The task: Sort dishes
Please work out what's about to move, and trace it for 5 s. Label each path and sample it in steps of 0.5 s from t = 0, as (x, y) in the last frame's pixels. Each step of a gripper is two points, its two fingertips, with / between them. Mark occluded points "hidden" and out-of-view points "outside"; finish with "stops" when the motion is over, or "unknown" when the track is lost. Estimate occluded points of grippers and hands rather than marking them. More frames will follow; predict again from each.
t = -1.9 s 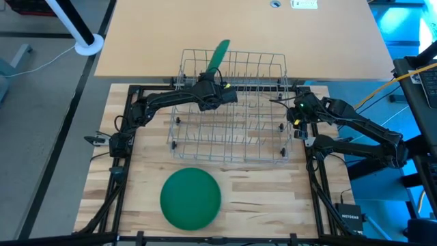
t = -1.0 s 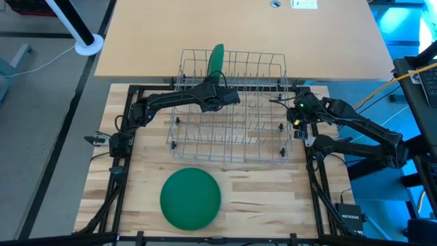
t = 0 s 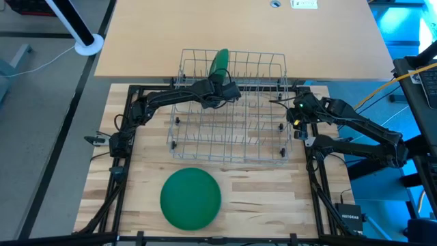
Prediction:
robot's left gripper: (213, 88)/(221, 90) (213, 89)/(221, 90) (212, 88)/(221, 90) (212, 89)/(221, 91) (212, 89)/(220, 92) (211, 89)/(219, 92) (211, 89)/(219, 92) (211, 89)/(219, 92) (212, 88)/(220, 91) (208, 87)/(224, 92) (212, 90)/(228, 98)

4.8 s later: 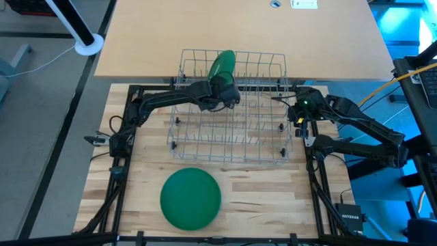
robot's left gripper: (210, 88)/(226, 95) (221, 103)/(237, 112) (228, 147)/(242, 163) (210, 182)/(225, 195) (176, 191)/(194, 198) (160, 195)/(179, 199) (158, 196)/(173, 198) (157, 197)/(169, 199) (160, 199)/(168, 201) stops

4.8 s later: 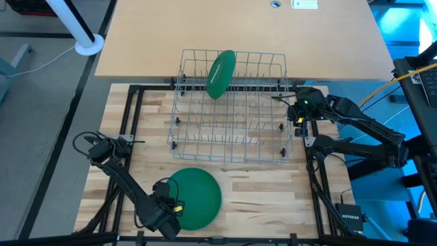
robot's right gripper: (287, 119)/(288, 112) (287, 119)/(288, 112) (287, 119)/(288, 112) (287, 119)/(288, 112) (280, 126)/(279, 119) (287, 136)/(283, 128) (276, 175)/(269, 167) (247, 186)/(242, 179) (233, 190)/(229, 183) (231, 199)/(227, 192) (233, 207)/(230, 200)

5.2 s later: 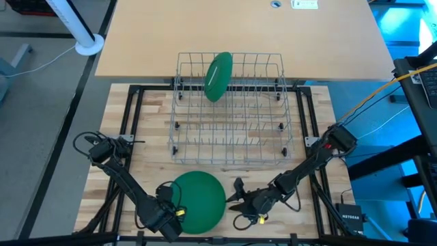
robot's left gripper: (167, 207)/(167, 207) (167, 208)/(167, 208) (167, 208)/(167, 208) (167, 208)/(167, 208) (167, 208)/(167, 208) (167, 208)/(167, 208) (167, 208)/(167, 208) (172, 209)/(172, 209) (182, 207)/(182, 207) (182, 206)/(182, 206) (179, 197)/(179, 197)
robot's right gripper: (228, 208)/(225, 202) (225, 204)/(223, 197) (229, 206)/(225, 201) (228, 203)/(224, 201) (226, 200)/(222, 198) (225, 200)/(224, 200) (225, 203)/(225, 203) (225, 204)/(225, 204) (225, 204)/(224, 203) stops

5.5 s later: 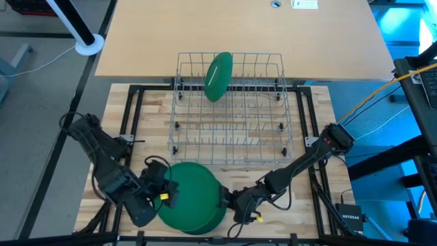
green plate: (188, 197) (184, 193) (199, 165) (222, 122) (250, 86) (274, 87) (277, 87) stops
robot's left gripper: (179, 184)/(179, 184) (176, 177)/(176, 177) (164, 137)/(164, 137) (160, 130)/(160, 130) (161, 128)/(161, 128) (162, 128)/(162, 128) (162, 128)/(162, 128) (165, 133)/(165, 133) stops
robot's right gripper: (217, 206)/(217, 206) (217, 203)/(217, 203) (230, 186)/(230, 186) (244, 148)/(244, 148) (273, 80)/(273, 80) (270, 79)/(270, 79) (278, 91)/(278, 90) (271, 107)/(268, 98) (278, 107)/(276, 100) (281, 115)/(278, 108) (278, 113)/(276, 107)

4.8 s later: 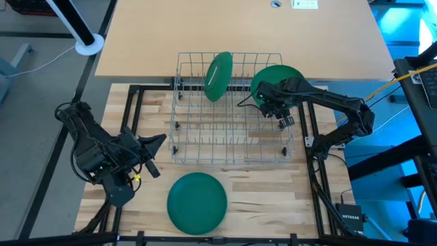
green plate: (278, 87) (278, 86) (277, 83) (274, 75) (262, 50) (257, 22) (257, 30) (264, 43) (271, 55) (270, 59) (262, 62)
robot's left gripper: (166, 135)/(166, 135) (166, 135)/(166, 135) (166, 135)/(166, 135) (166, 135)/(166, 135) (166, 135)/(166, 135) (166, 135)/(166, 135) (166, 135)/(166, 135) (166, 135)/(166, 135) (168, 129)/(168, 129) (170, 122)/(170, 122) (171, 122)/(171, 122)
robot's right gripper: (277, 112)/(275, 106) (279, 113)/(278, 108) (280, 107)/(280, 106) (276, 98)/(276, 97) (268, 75)/(268, 74) (262, 49)/(262, 49) (264, 50)/(264, 49) (271, 66)/(271, 66) (277, 73)/(277, 73) (273, 76)/(273, 76) (262, 80)/(262, 80)

